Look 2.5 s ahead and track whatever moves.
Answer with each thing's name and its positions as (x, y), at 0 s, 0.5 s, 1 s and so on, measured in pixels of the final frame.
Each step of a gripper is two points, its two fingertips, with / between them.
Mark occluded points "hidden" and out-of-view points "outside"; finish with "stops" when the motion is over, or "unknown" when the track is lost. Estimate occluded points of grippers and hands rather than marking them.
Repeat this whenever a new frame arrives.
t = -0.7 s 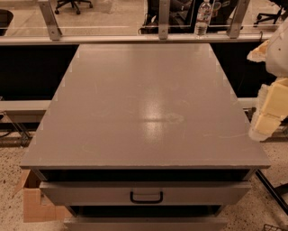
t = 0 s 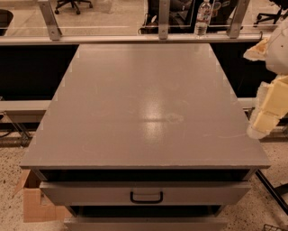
robot gripper: (244, 55)/(253, 134) (239, 59)/(243, 122) (233, 63)/(234, 110) (230, 66)/(228, 98) (230, 69)/(229, 89) (230, 71)/(230, 79)

